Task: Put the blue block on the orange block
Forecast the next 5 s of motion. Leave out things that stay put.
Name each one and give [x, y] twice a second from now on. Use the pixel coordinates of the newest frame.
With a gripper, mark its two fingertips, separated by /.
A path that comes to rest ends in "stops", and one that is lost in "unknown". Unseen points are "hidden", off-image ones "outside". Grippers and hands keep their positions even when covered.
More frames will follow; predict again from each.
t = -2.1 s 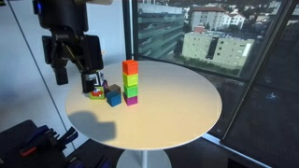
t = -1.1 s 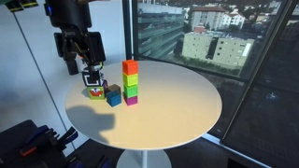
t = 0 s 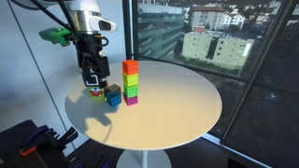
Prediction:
gripper: [102, 88]/[89, 82] [108, 90]/[96, 83] [109, 88]/[98, 80] [111, 92]/[99, 84] [111, 96]/[101, 88] [110, 96]/[101, 88] [113, 98]/[105, 90] [116, 99]/[108, 91] stops

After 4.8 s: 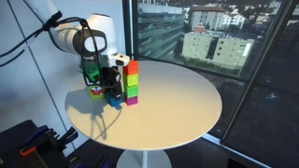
blue block: [115, 99] [116, 99] [117, 101] [116, 101] [115, 98] [113, 90] [113, 77] [113, 64] [115, 52] [123, 50] [128, 51]
gripper: [117, 100]/[109, 92] [117, 102]/[109, 94] [118, 103]/[112, 97] [117, 103]/[112, 98] [115, 99]/[110, 94] [113, 90]/[109, 86] [114, 77]/[109, 73] [114, 64]/[108, 60] [116, 52]/[111, 49] [123, 49]/[118, 46] [129, 50]/[124, 48]

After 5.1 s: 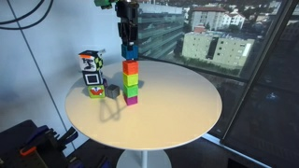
gripper: [130, 51]/[125, 48] [133, 53]/[128, 51] [133, 54]/[128, 52] [132, 55]/[127, 53] [133, 55]/[127, 53] [133, 53]/[125, 50] [129, 51]/[119, 48] [119, 53]/[109, 50] [110, 56]/[100, 53] [106, 58]/[96, 53] [108, 59]/[96, 53]

